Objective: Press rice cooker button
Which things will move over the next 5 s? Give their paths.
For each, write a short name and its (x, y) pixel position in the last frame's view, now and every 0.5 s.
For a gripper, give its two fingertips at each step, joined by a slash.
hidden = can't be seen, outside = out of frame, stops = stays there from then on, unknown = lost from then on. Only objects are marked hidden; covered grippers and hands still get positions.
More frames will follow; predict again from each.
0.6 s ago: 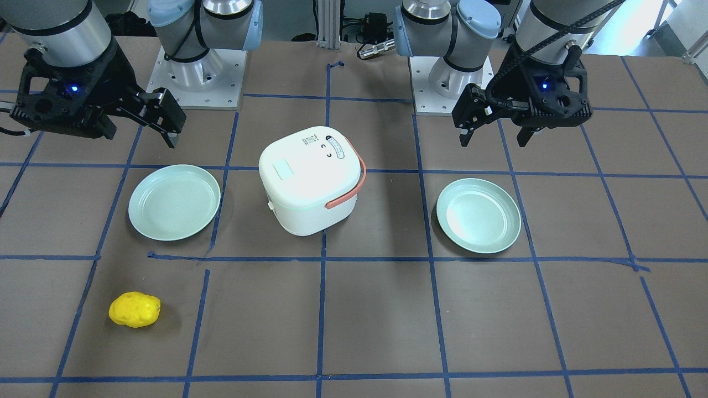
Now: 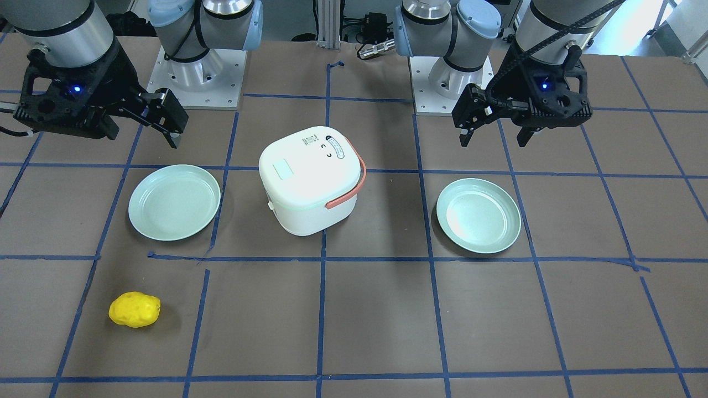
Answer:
robot's right gripper: (172, 137)/(114, 125) (172, 137)/(114, 125) (171, 139)/(114, 127) (173, 141)/(117, 129) (195, 144)/(141, 135) (218, 142)/(207, 140) (247, 141)/(247, 141) (260, 146)/(260, 146) (264, 145)/(264, 145) stops

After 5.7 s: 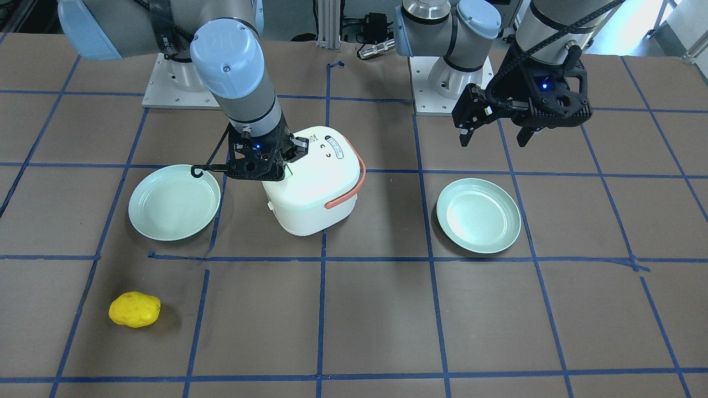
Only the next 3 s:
white rice cooker: (312, 180) (314, 175) (316, 170) stops
robot's right gripper: (267, 147)/(267, 147) (267, 148)/(267, 148) (271, 146)/(262, 145) (266, 149)/(219, 140) (216, 159)/(161, 149) (185, 157)/(129, 146) (180, 154)/(123, 143)

